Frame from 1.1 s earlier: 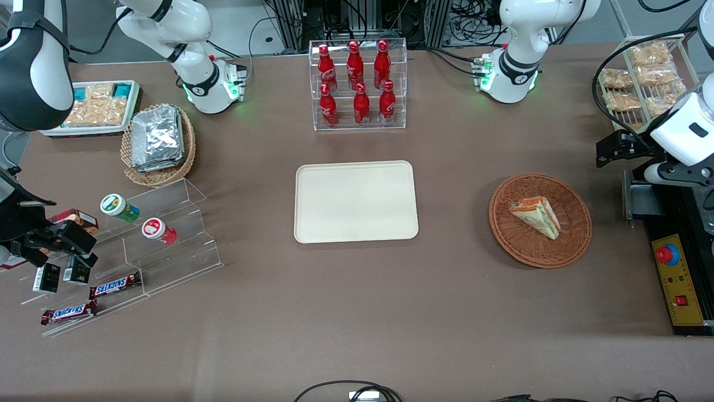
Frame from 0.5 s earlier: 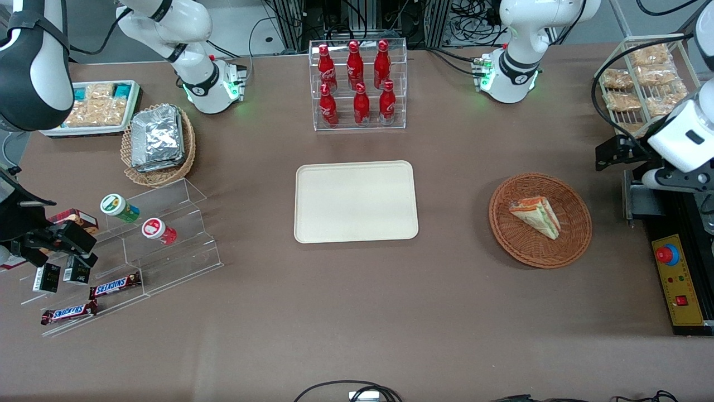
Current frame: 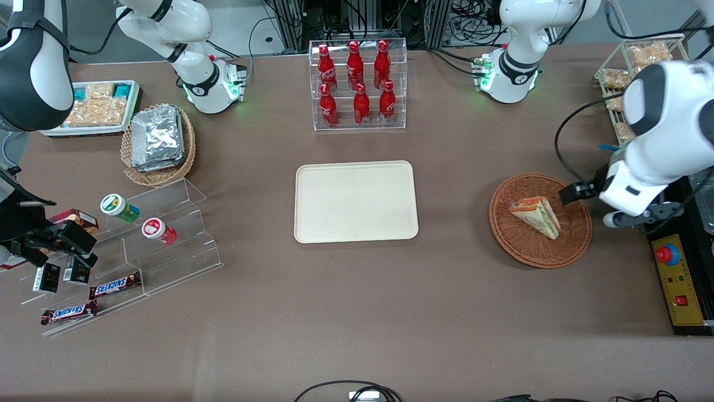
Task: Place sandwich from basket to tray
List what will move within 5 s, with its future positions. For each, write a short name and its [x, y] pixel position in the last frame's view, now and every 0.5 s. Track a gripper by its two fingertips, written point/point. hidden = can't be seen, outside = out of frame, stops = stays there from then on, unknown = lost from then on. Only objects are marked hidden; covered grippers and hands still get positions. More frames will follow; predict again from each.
wrapped triangular sandwich: [537, 216] [537, 216] [537, 216] [537, 216] [542, 216] [549, 216] [554, 217] [532, 220] [483, 212] [434, 205] [388, 197]
gripper: [564, 201]/[602, 193] [540, 214]/[568, 198] [533, 218]/[555, 200] [527, 222]/[546, 203] [525, 222]/[539, 207] [529, 219]/[535, 212] [551, 212]/[556, 208] [523, 209]/[530, 207] [462, 200]/[469, 199] [407, 190]/[413, 191] [383, 180]/[389, 180]

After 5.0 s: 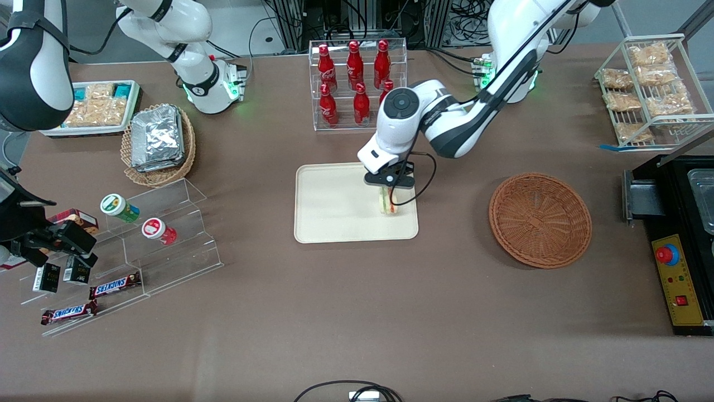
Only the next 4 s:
gripper: [383, 179]/[389, 180] [384, 183]/[390, 183] [377, 182]/[396, 184] [380, 202]/[411, 200] [427, 230]/[461, 218] [457, 234]/[491, 218] [512, 221]/[550, 208] [582, 182]/[627, 174] [593, 158]/[641, 158]

